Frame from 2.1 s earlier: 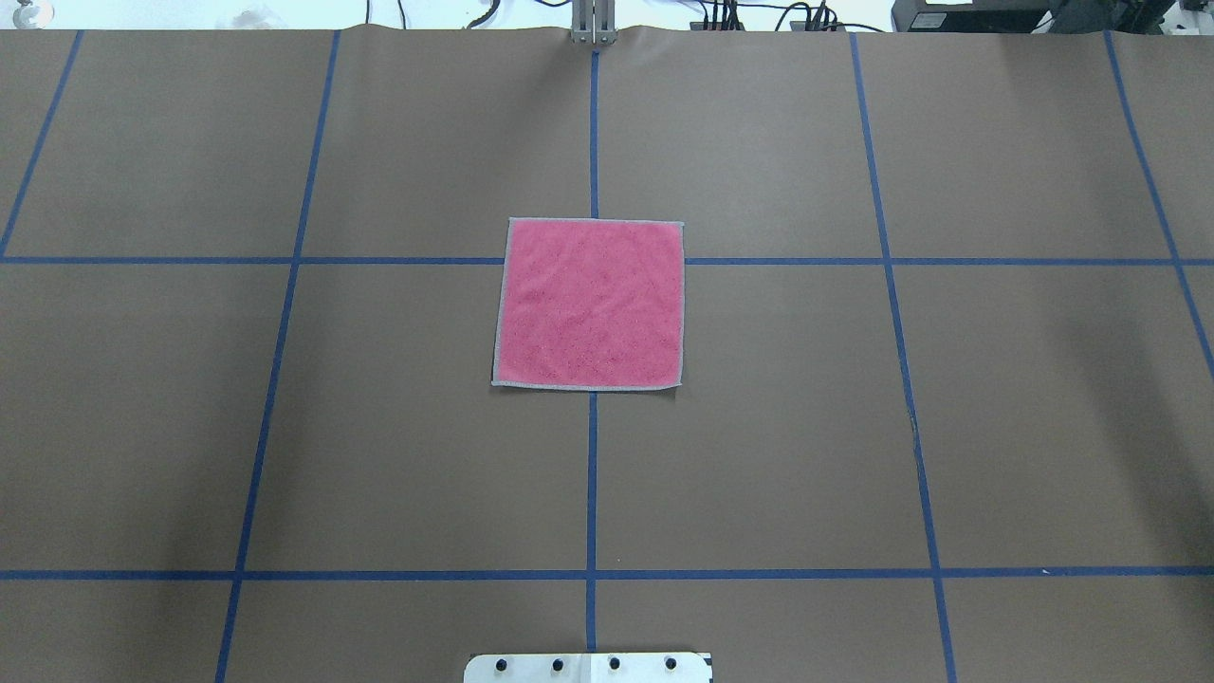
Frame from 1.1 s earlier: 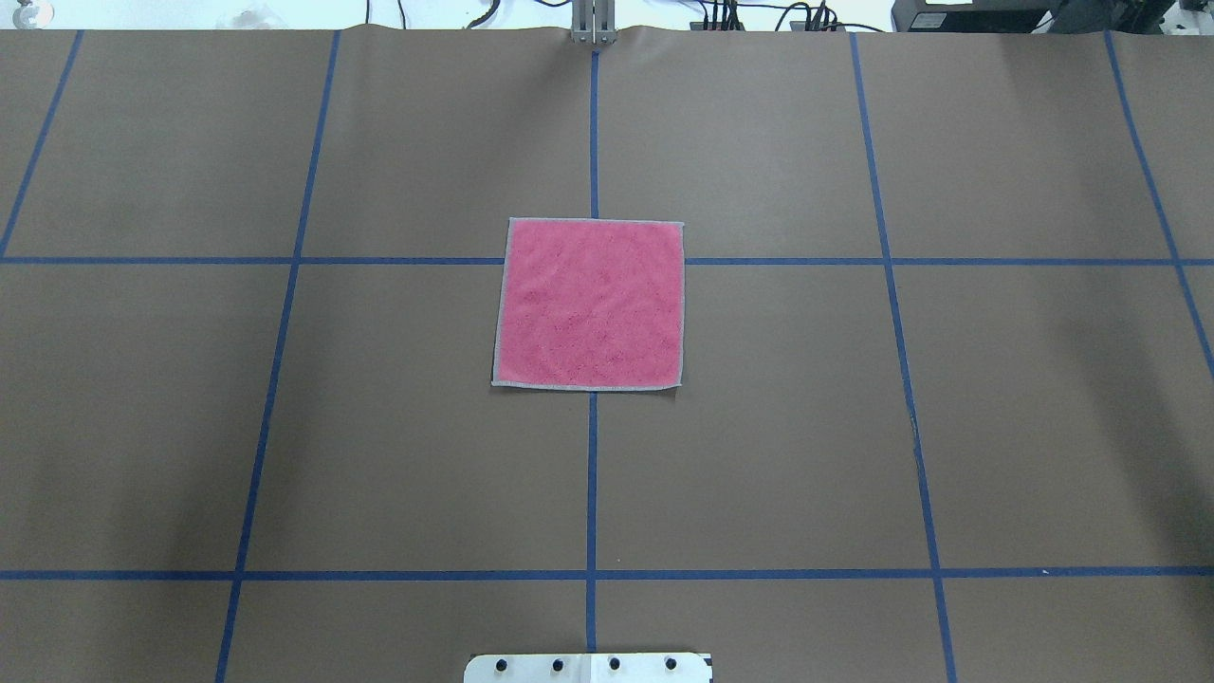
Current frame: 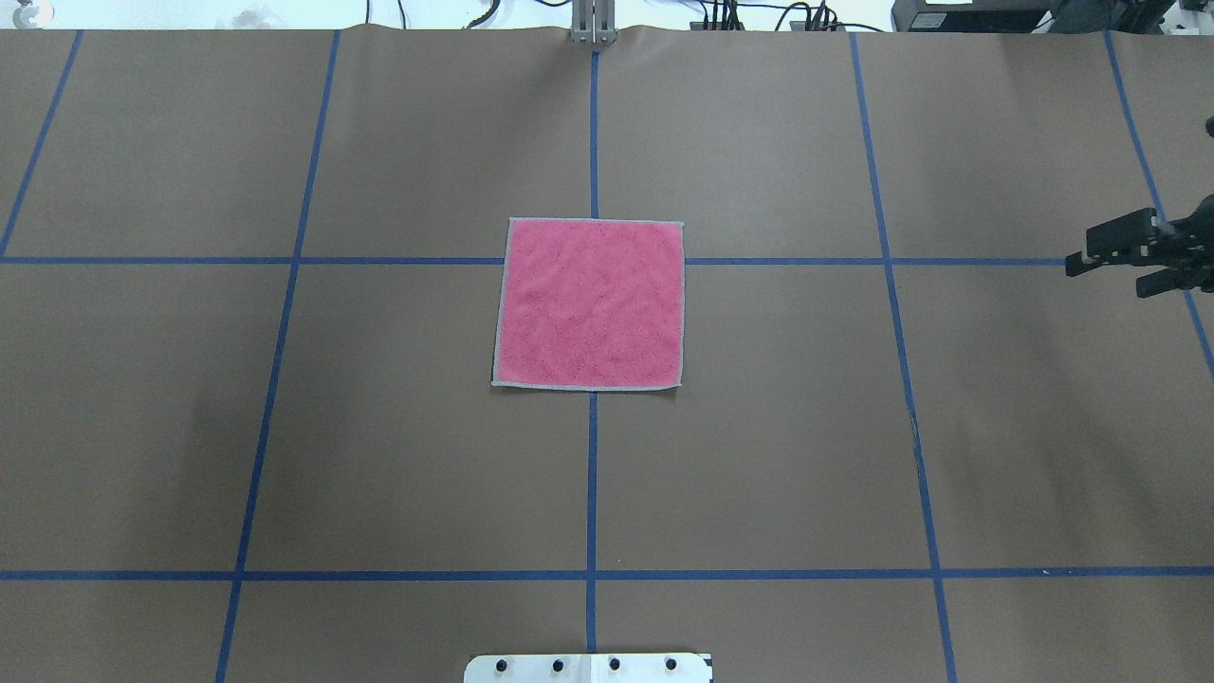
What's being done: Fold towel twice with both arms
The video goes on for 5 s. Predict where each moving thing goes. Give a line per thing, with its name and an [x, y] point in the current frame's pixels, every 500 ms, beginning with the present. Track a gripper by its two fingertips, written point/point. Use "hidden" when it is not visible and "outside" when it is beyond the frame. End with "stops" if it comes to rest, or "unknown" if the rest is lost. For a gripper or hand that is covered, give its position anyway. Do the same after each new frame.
robot's left gripper: outside [114, 254]/[175, 230] [273, 289]/[335, 256] [393, 324]/[449, 284] [470, 348]/[521, 309] [483, 364]/[533, 327] [488, 370]/[536, 334] [495, 376]/[540, 344] [505, 380]/[546, 351] stops
robot's right gripper: [1066, 268]/[1133, 288] [914, 259]/[977, 298] [799, 279]/[851, 331] [733, 303]/[776, 363] [692, 318]/[730, 379] [687, 327]/[725, 388] [691, 329]/[730, 390] stops

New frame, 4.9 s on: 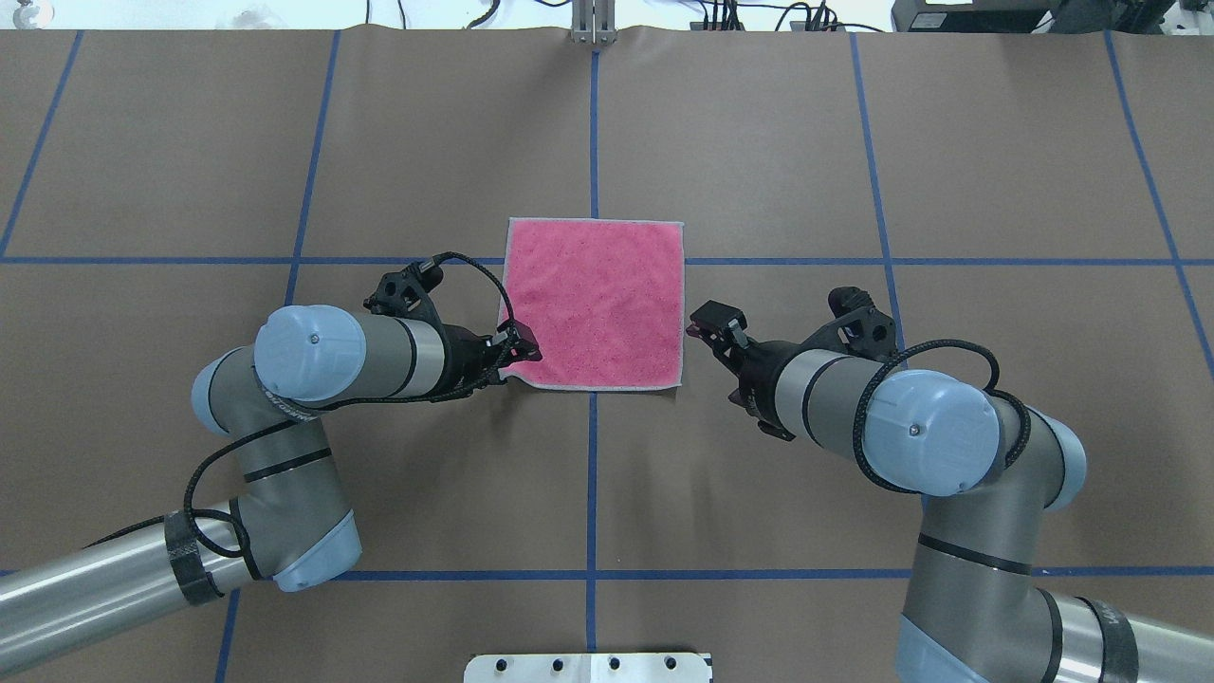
robot's left gripper: [511, 378]/[544, 356] [512, 378]/[541, 360] [511, 379]/[539, 364] [516, 381]/[540, 368] [515, 379]/[536, 368] [514, 378]/[529, 370] [511, 379]/[520, 374] stops
robot's right gripper: [695, 330]/[734, 391] [696, 330]/[736, 391] [698, 331]/[738, 392] [698, 331]/[738, 392] [698, 331]/[738, 392] [701, 332]/[741, 393] [705, 334]/[745, 394] [708, 344]/[749, 403] [694, 397]/[742, 448] [659, 382]/[704, 428] [661, 354]/[696, 392]

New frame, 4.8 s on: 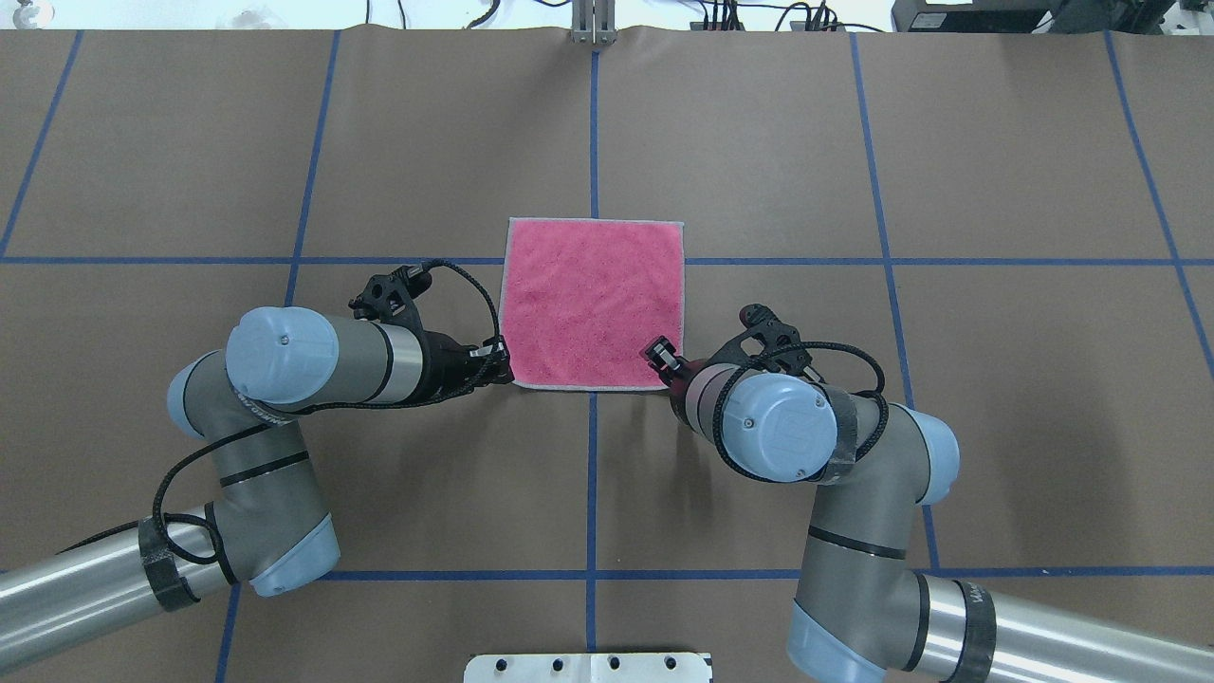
pink and grey towel: [592, 304] [592, 304] [592, 304] [592, 304] [592, 304] [592, 305] [597, 325] [601, 341] [601, 336] [601, 325] [601, 321]
robot's left gripper: [515, 377]/[516, 377] [515, 377]/[516, 377] [515, 377]/[516, 377] [515, 377]/[516, 377] [515, 377]/[516, 377] [517, 376]/[518, 376] [522, 378]/[523, 378] [513, 393]/[513, 392] [507, 382]/[508, 382] [512, 351]/[512, 350] [528, 311]/[529, 311]
robot's right gripper: [658, 363]/[694, 402] [661, 352]/[696, 390] [657, 363]/[689, 396] [663, 372]/[680, 390] [668, 376]/[677, 385] [674, 376]/[674, 377] [687, 385]/[687, 385] [689, 401]/[689, 401] [691, 383]/[691, 384] [693, 349]/[693, 349] [703, 329]/[703, 329]

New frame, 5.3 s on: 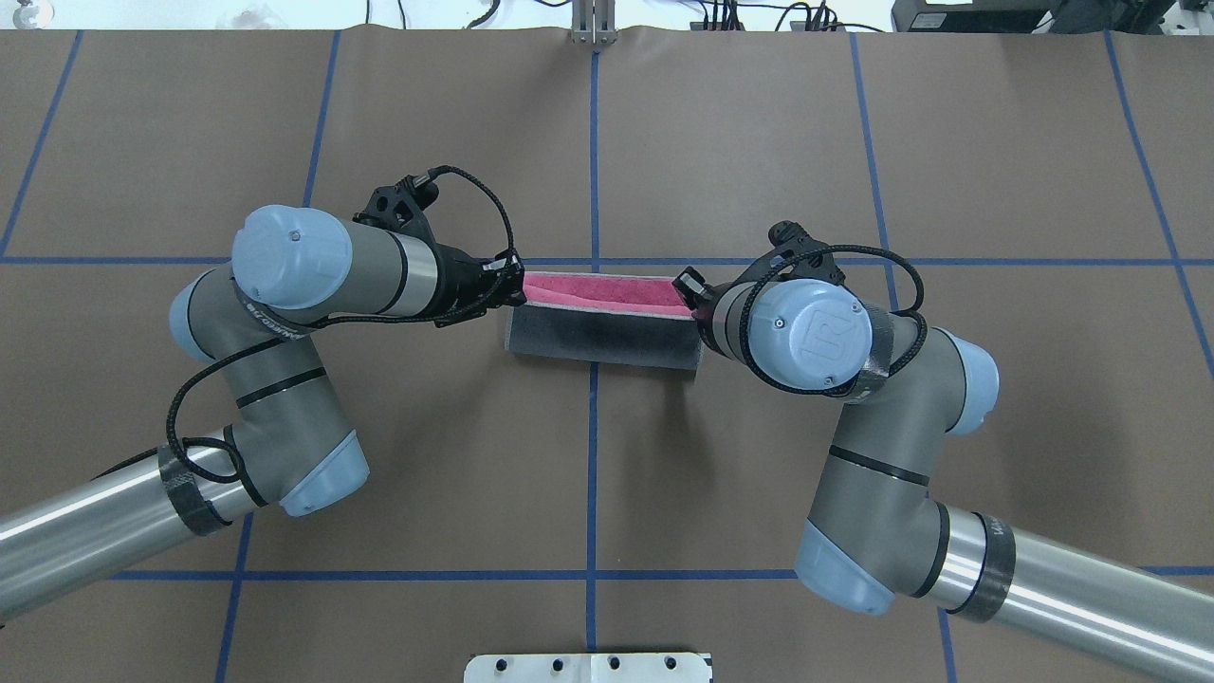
robot's left gripper: [527, 298]/[528, 298] [526, 284]/[527, 284] [530, 280]/[531, 279] [526, 272]/[527, 271] [523, 271]/[524, 271] [521, 268]/[531, 261] [498, 253]/[533, 228] [488, 268]/[541, 231] [486, 286]/[540, 253] [486, 309]/[540, 278] [491, 326]/[541, 299]
robot's right gripper: [702, 314]/[703, 314] [703, 300]/[703, 300] [701, 296]/[702, 296] [687, 288]/[687, 288] [684, 287]/[684, 287] [687, 271]/[695, 280] [690, 239]/[724, 275] [685, 239]/[737, 282] [720, 248]/[781, 276] [774, 244]/[839, 261] [791, 240]/[857, 253]

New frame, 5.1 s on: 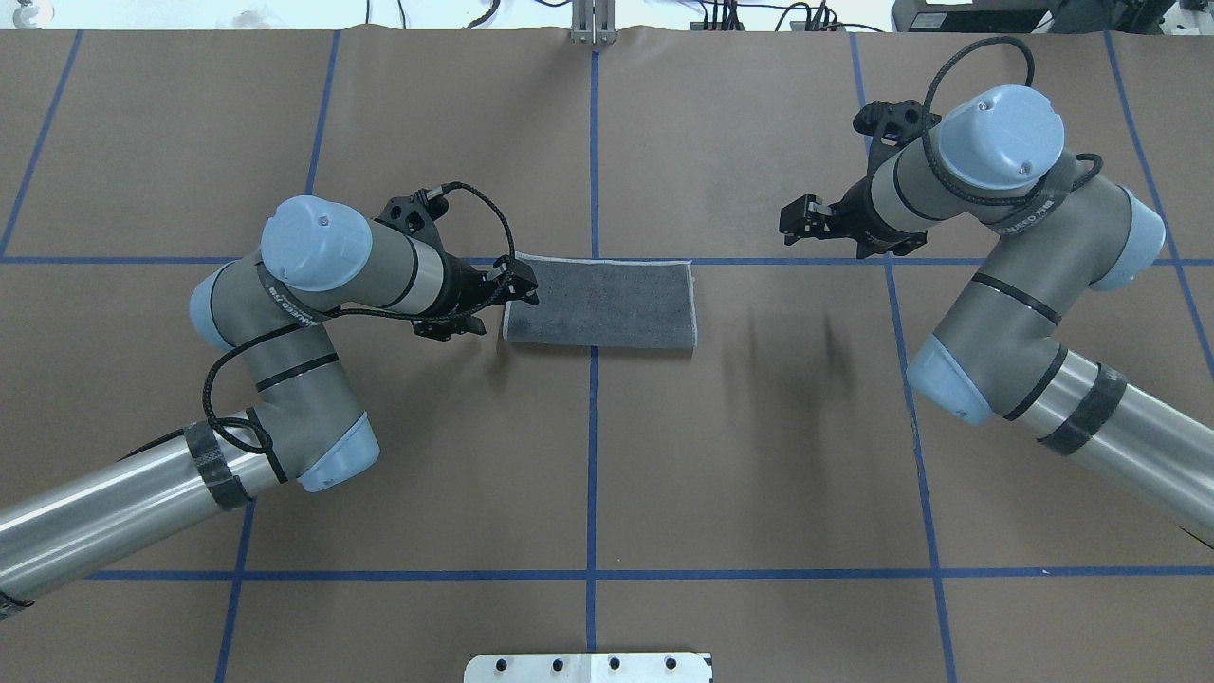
robot's left gripper: [492, 328]/[541, 301] [498, 337]/[540, 312] [503, 337]/[538, 316] [507, 337]/[536, 318] [512, 336]/[533, 323] [506, 339]/[534, 322] [503, 341]/[530, 324] [506, 342]/[529, 328] [508, 344]/[531, 330] [512, 343]/[529, 332] [518, 339]/[526, 335]

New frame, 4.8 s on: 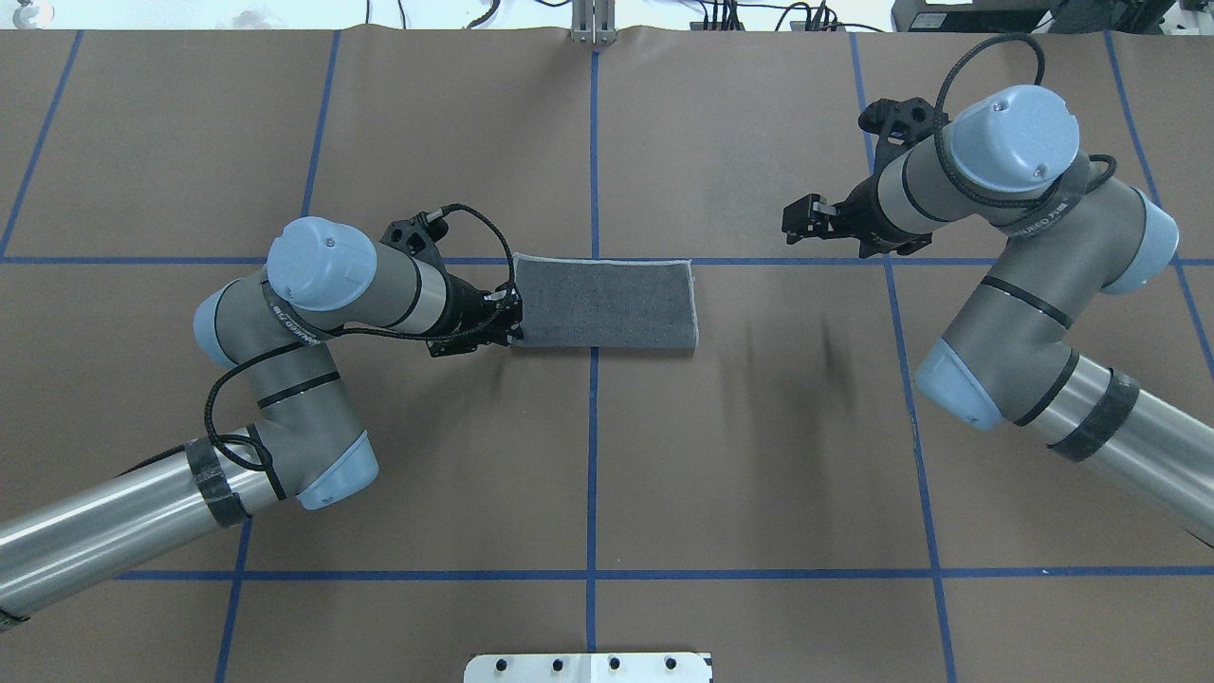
pink and grey towel: [603, 302] [607, 303] [591, 310] [563, 320] [552, 325] [565, 327] [584, 328] [603, 328] [613, 321] [617, 315] [620, 307]
robot's left gripper: [514, 342]/[528, 333] [523, 337]/[523, 336] [514, 339]/[514, 339] [472, 350]/[473, 350] [469, 349]/[469, 349] [501, 338]/[502, 338] [552, 336]/[553, 336] [604, 333]/[604, 333] [636, 317]/[637, 317] [647, 305]/[647, 305] [651, 289]/[652, 289]
robot's right gripper: [793, 239]/[860, 251] [793, 238]/[860, 251] [792, 238]/[859, 251] [792, 238]/[859, 251] [793, 239]/[860, 251] [794, 233]/[861, 246] [800, 224]/[867, 237] [806, 217]/[873, 232] stops

